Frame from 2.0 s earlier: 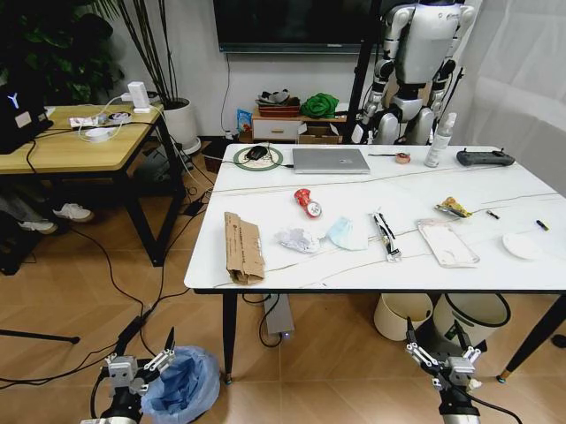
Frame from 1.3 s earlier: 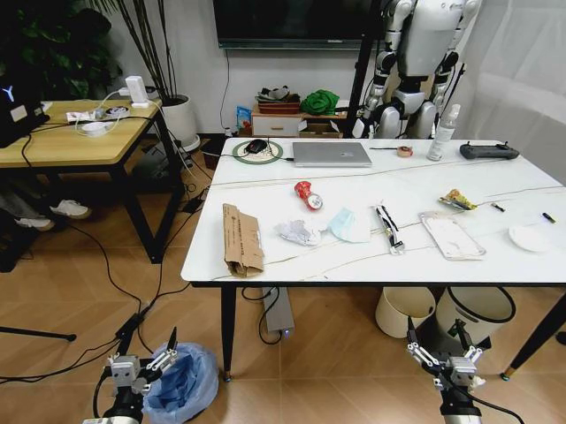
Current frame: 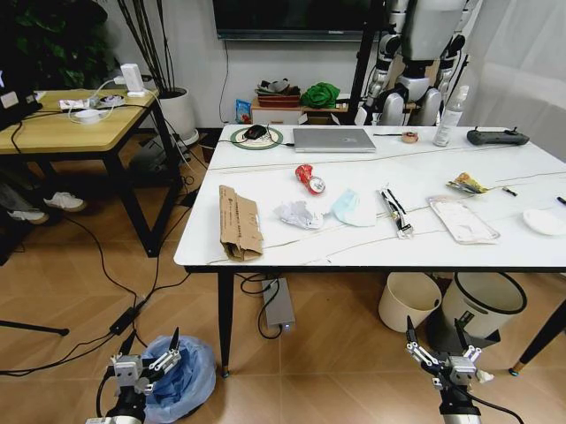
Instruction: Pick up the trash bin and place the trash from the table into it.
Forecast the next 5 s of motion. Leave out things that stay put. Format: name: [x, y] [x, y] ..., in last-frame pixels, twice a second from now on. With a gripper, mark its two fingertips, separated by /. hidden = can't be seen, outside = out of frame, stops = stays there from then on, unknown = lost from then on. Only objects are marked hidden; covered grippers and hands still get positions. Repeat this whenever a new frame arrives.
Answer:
trash bin with blue liner: [176, 379] [175, 377] [173, 375] [171, 373] [169, 371] [167, 368] [166, 366] [163, 363] [159, 361] stops
brown cardboard piece: [241, 223] [239, 217] [239, 210] [238, 202] [236, 194] [235, 185] [233, 178] [232, 169] [231, 161] stops
long black and white wrapper: [396, 212] [398, 206] [401, 199] [404, 192] [408, 184] [411, 176] [414, 169] [418, 161] [422, 153] stops
crumpled white paper: [300, 215] [300, 208] [300, 201] [301, 194] [301, 185] [302, 176] [302, 168] [303, 158] [303, 149] stops
robot's left gripper: [135, 336]/[174, 333] [135, 336]/[174, 333] [135, 336]/[174, 333] [135, 337]/[174, 334] [133, 339]/[172, 336] [129, 340]/[168, 336] [127, 343]/[165, 338] [125, 343]/[164, 338] [98, 347]/[136, 336] [84, 362]/[122, 349] [94, 368]/[130, 354]

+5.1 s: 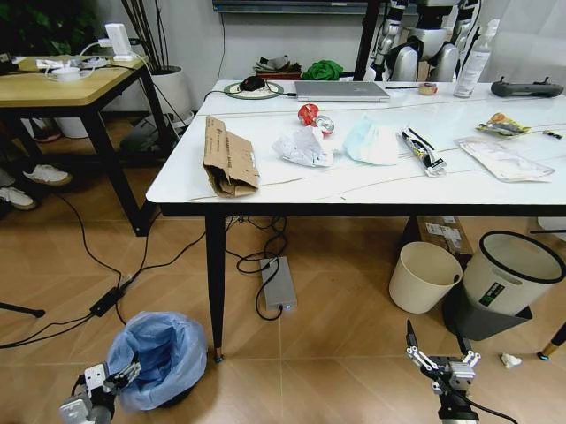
trash bin with blue liner: [158, 361] [159, 361] [162, 363] [172, 376] [191, 389] [213, 376] [234, 368] [241, 371] [243, 369] [245, 366] [247, 366]
brown cardboard piece: [230, 158] [230, 158] [230, 158] [231, 158] [231, 158] [231, 162] [232, 172] [233, 181] [235, 189] [236, 198] [237, 206]
long black and white wrapper: [424, 151] [424, 151] [424, 151] [424, 151] [424, 151] [421, 155] [417, 163] [412, 172] [409, 180] [406, 188] [403, 195]
crumpled white paper: [303, 147] [303, 147] [303, 147] [303, 147] [303, 147] [303, 151] [302, 161] [302, 171] [301, 180] [300, 189] [300, 197]
robot's left gripper: [96, 369]/[132, 355] [103, 377]/[130, 366] [116, 372]/[124, 369] [125, 374]/[125, 374] [142, 389]/[142, 389] [168, 371]/[168, 371] [185, 361]/[185, 361] [191, 363]/[191, 363] [194, 360]/[195, 360] stops
robot's right gripper: [452, 327]/[411, 326] [451, 327]/[411, 325] [452, 325]/[412, 324] [452, 325]/[412, 324] [453, 323]/[412, 322] [458, 325]/[416, 324] [460, 329]/[418, 328] [462, 329]/[419, 329] [464, 325]/[420, 324] stops

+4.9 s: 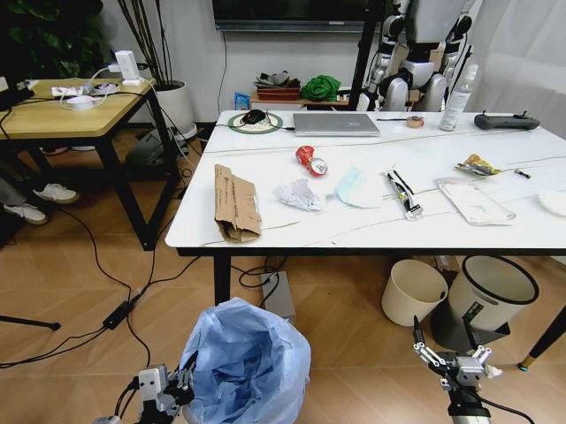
brown cardboard piece: [237, 204] [238, 212] [240, 220] [240, 226] [241, 232] [242, 239] [242, 244] [242, 249] [243, 254] stops
long black and white wrapper: [403, 193] [400, 201] [397, 208] [394, 214] [392, 220] [389, 226] [387, 231] [385, 236] [383, 240] stops
crumpled white paper: [300, 195] [299, 203] [299, 210] [298, 217] [298, 223] [298, 230] [297, 236] [297, 241] [296, 246] stops
robot's right gripper: [461, 322]/[418, 322] [462, 321]/[418, 321] [456, 317]/[413, 317] [451, 314]/[408, 314] stops

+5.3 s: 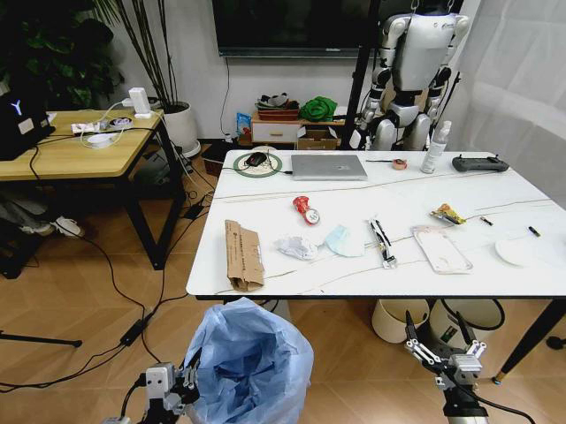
trash bin with blue liner: [249, 365] [243, 366] [237, 367] [237, 367] [208, 375] [197, 372] [186, 368] [178, 365] [181, 365] [186, 363] [193, 361]
brown cardboard piece: [244, 255] [244, 255] [244, 255] [244, 255] [244, 255] [244, 255] [244, 255] [245, 255] [248, 253] [229, 260] [195, 274]
robot's left gripper: [198, 354]/[198, 354] [204, 355]/[204, 355] [188, 358]/[188, 358] [183, 357]/[183, 357] [158, 368]/[158, 368] [136, 357]/[136, 357] [123, 361]/[123, 361] [123, 358]/[123, 358] [127, 360]/[127, 360] [131, 358]/[132, 358] [146, 354]/[146, 354]
robot's right gripper: [453, 315]/[409, 316] [454, 316]/[410, 317] [458, 296]/[415, 295] [446, 279]/[408, 279] [394, 256]/[360, 258] [330, 256]/[299, 266] [255, 256]/[220, 267] [257, 264]/[223, 276] [250, 267]/[230, 274] [246, 269]/[244, 270] [241, 257]/[241, 257]

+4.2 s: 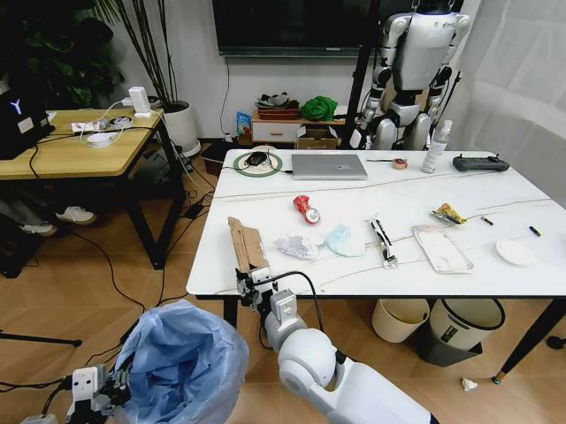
trash bin with blue liner: [182, 365] [189, 363] [196, 360] [201, 359] [205, 359] [205, 359] [211, 359] [225, 357] [223, 355] stops
brown cardboard piece: [249, 252] [215, 265] [182, 279] [160, 311] [166, 331] [189, 351] [201, 372] [212, 369] [210, 367] stops
robot's left gripper: [128, 359]/[128, 359] [139, 356]/[139, 356] [149, 351]/[150, 351] [149, 346]/[149, 346] [154, 348]/[155, 348] [156, 348]/[156, 348] [158, 350]/[158, 350] [172, 345]/[172, 345] [172, 341]/[172, 341] stops
robot's right gripper: [249, 269]/[236, 274] [245, 262]/[245, 262] [232, 277]/[232, 277] [199, 344]/[199, 344] [203, 340]/[198, 346] [226, 319]/[204, 344] [253, 289]/[223, 314] [389, 233]/[355, 238] [405, 250]/[375, 252] [394, 253]/[376, 255] [390, 254]/[388, 255]

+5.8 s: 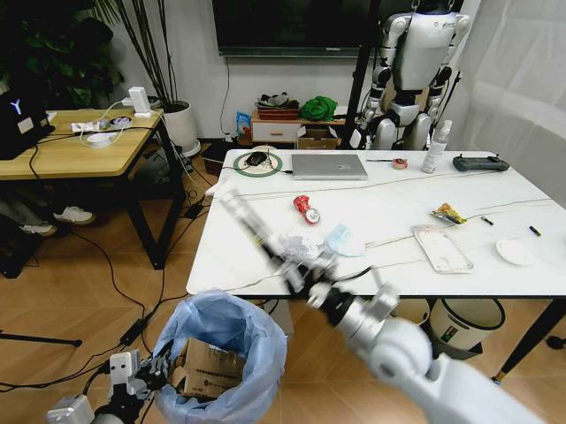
long black and white wrapper: [249, 223] [239, 270] [229, 318] [218, 366] [218, 366] [219, 366] [220, 365] stops
crumpled white paper: [297, 247] [297, 247] [297, 247] [297, 247] [297, 247] [297, 247] [292, 244] [282, 236] [259, 274] [232, 323] [230, 323]
robot's right gripper: [272, 244]/[272, 244] [219, 324]/[219, 325] [210, 325]/[207, 329] [220, 310]/[203, 334] [299, 229]/[269, 244] [300, 240]/[279, 251] [299, 250]/[293, 253] [292, 246]/[291, 246] [218, 298]/[218, 298] [228, 321]/[222, 332] [251, 276]/[228, 309]

